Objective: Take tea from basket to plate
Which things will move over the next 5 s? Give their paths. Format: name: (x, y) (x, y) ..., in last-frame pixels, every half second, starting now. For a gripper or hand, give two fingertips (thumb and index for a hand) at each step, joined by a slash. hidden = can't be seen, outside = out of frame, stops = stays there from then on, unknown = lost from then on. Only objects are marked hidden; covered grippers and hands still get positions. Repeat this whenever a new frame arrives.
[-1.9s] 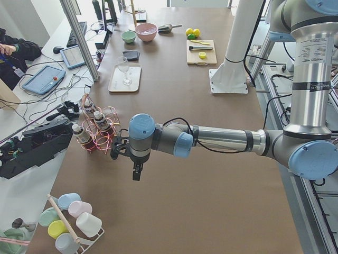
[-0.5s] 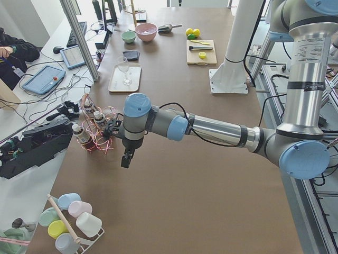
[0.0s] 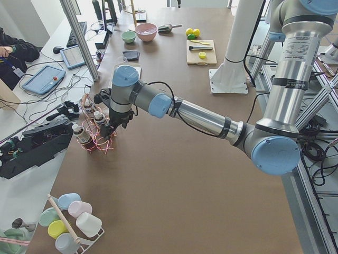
copper wire basket: (98, 129) (98, 129) (98, 129) (98, 129) (98, 129) (98, 129) (98, 129) (98, 127) (98, 124) (104, 118) (118, 107)
tea bottle: (91, 110) (91, 110) (91, 110) (91, 110) (91, 110) (91, 110) (91, 110) (91, 109) (90, 106) (95, 101) (110, 92)
tea bottle: (84, 138) (84, 138) (84, 138) (84, 138) (84, 138) (84, 138) (84, 138) (84, 136) (85, 134) (92, 128) (107, 117)
tea bottle: (104, 124) (104, 124) (104, 124) (104, 124) (104, 124) (104, 124) (104, 124) (104, 122) (104, 119) (110, 113) (125, 103)
robot's left gripper: (108, 141)/(123, 130) (100, 113)/(118, 109) (86, 97)/(105, 96) (69, 93)/(90, 92) (74, 99)/(94, 97) (76, 101)/(94, 98) (75, 100)/(92, 98) (76, 102)/(91, 100) (81, 101)/(86, 101) (78, 90)/(83, 90) (95, 76)/(100, 77)

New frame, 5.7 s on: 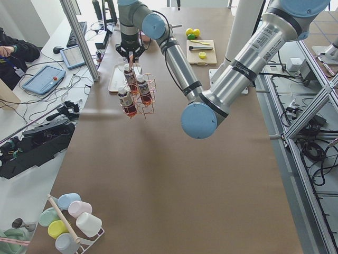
copper wire basket: (138, 92) (152, 84) (167, 76) (175, 67) (176, 63) (176, 64) (176, 65) (179, 68) stops
tea bottle: (130, 79) (144, 72) (158, 65) (167, 57) (169, 53) (169, 54) (169, 56) (171, 57) stops
tea bottle: (127, 103) (143, 94) (159, 86) (168, 76) (169, 71) (169, 72) (170, 74) (173, 76) stops
tea bottle: (144, 91) (158, 82) (172, 73) (180, 65) (182, 62) (181, 63) (182, 64) (185, 65) stops
robot's left gripper: (129, 63)/(133, 63) (140, 55)/(144, 55) (158, 48)/(162, 48) (172, 41)/(175, 40) (176, 35)/(180, 35) (175, 37)/(179, 37) (175, 41)/(178, 40) (174, 44)/(177, 43) (173, 44)/(177, 44) (172, 46)/(175, 45) (171, 47)/(174, 46)
robot's right gripper: (180, 11)/(179, 6) (180, 11)/(179, 6) (180, 10)/(179, 6) (180, 10)/(179, 6) (180, 10)/(180, 6) (180, 10)/(180, 6) (180, 11)/(180, 6) (181, 11)/(180, 7) (180, 11)/(179, 7) (172, 12)/(174, 9) (160, 20)/(164, 17)

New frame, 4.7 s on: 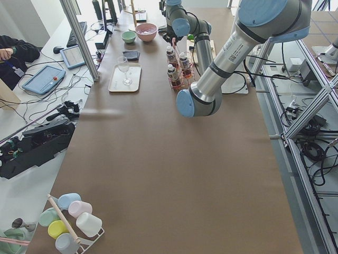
tea bottle: (172, 59) (172, 59) (172, 59) (172, 59) (173, 59) (174, 59) (173, 59) (168, 54) (154, 48) (140, 41) (131, 44)
bystander's hand: (8, 52)/(7, 58) (8, 53)/(7, 59) (8, 53)/(7, 59) (8, 53)/(7, 59) (8, 53)/(7, 59) (8, 53)/(7, 59) (8, 53)/(7, 59) (8, 51)/(7, 55) (5, 40)/(4, 41) (3, 29)/(2, 26) (1, 24)/(0, 19)
robot's right gripper: (166, 14)/(169, 11) (157, 27)/(163, 24) (161, 40)/(168, 36) (163, 47)/(170, 42) (167, 51)/(173, 46) (170, 52)/(174, 49) (171, 52)/(173, 50) (166, 44)/(169, 42) (157, 24)/(160, 23) (140, 24)/(143, 23) (125, 34)/(127, 32)

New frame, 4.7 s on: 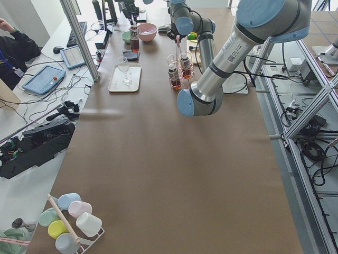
copper wire basket: (181, 69) (173, 65) (161, 65) (141, 75) (124, 98) (104, 118) (95, 128) (94, 131) (94, 134) (94, 136) (95, 138)
tea bottle: (134, 38) (129, 49) (126, 57) (128, 60) stops
tea bottle: (174, 77) (166, 74) (153, 74) (133, 86) (115, 110) (91, 130) (81, 139) (80, 143) (80, 145) (81, 148) (81, 149)
tea bottle: (185, 66) (178, 62) (166, 62) (148, 73) (130, 95) (110, 115) (102, 125) (100, 129) (101, 132) (101, 134) (101, 135)
bystander's hand: (2, 24)/(1, 20) (1, 23)/(0, 18) (1, 23)/(0, 18) (1, 23)/(0, 19) (1, 23)/(0, 19) (1, 24)/(0, 19) (1, 25)/(0, 21) (2, 28)/(1, 25) (3, 37)/(3, 37) (4, 45)/(4, 48) (4, 49)/(4, 54)
robot's left gripper: (176, 43)/(179, 42) (171, 38)/(175, 38) (157, 35)/(161, 35) (130, 50)/(134, 50) (98, 79)/(103, 79) (79, 95)/(84, 96) (75, 103)/(80, 103) (74, 107)/(79, 108) (74, 109)/(78, 110) (73, 111)/(79, 112) (69, 110)/(81, 112)
robot's right gripper: (130, 27)/(134, 26) (123, 39)/(126, 38) (125, 48)/(127, 46) (127, 50)/(129, 49) (127, 50)/(129, 49) (126, 50)/(129, 48) (124, 43)/(128, 40) (134, 28)/(137, 26) (151, 18)/(151, 13) (165, 8)/(165, 3) (176, 4)/outside

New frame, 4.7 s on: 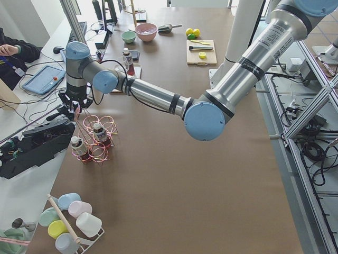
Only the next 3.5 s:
robot's left gripper: (71, 110)/(81, 112) (64, 106)/(83, 111) (73, 113)/(94, 116) (94, 136)/(110, 125) (101, 154)/(110, 137) (111, 168)/(116, 150) (129, 177)/(130, 159) (136, 183)/(136, 164)
robot's right gripper: (171, 5)/(170, 0) (179, 4)/(178, 0) (181, 5)/(181, 0) (181, 4)/outside (181, 3)/outside stops

